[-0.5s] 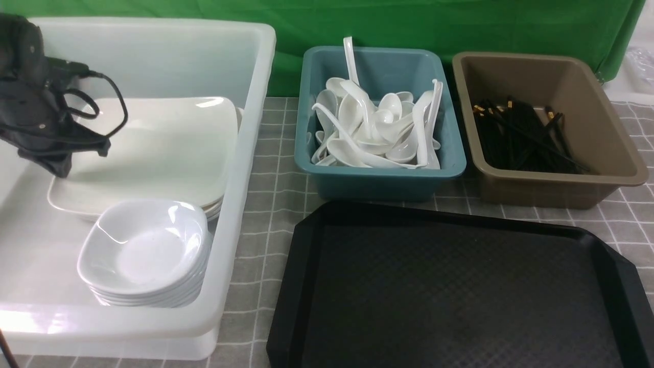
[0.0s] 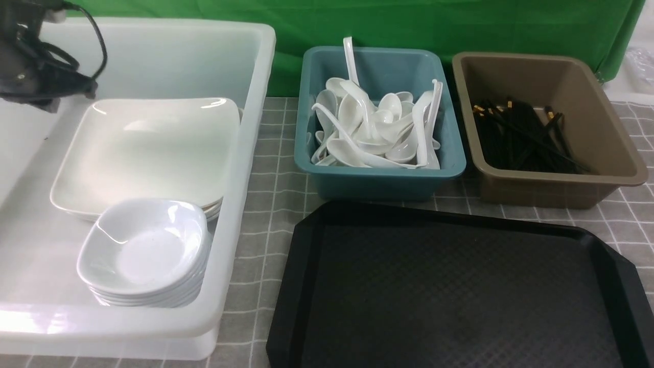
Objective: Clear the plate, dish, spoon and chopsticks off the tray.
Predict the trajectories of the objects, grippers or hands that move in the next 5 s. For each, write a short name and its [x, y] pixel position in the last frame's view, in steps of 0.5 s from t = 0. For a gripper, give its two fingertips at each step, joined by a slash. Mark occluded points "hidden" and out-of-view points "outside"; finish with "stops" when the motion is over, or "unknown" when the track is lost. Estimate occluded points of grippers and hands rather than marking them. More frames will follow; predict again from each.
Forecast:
robot's left gripper: [51, 101]/[52, 101] [61, 103]/[62, 103] [80, 111]/[81, 112] [85, 60]/[86, 60] outside outside [68, 194]/[69, 194] [18, 204]/[19, 204] [27, 214]/[29, 214] [13, 223]/[15, 223] outside

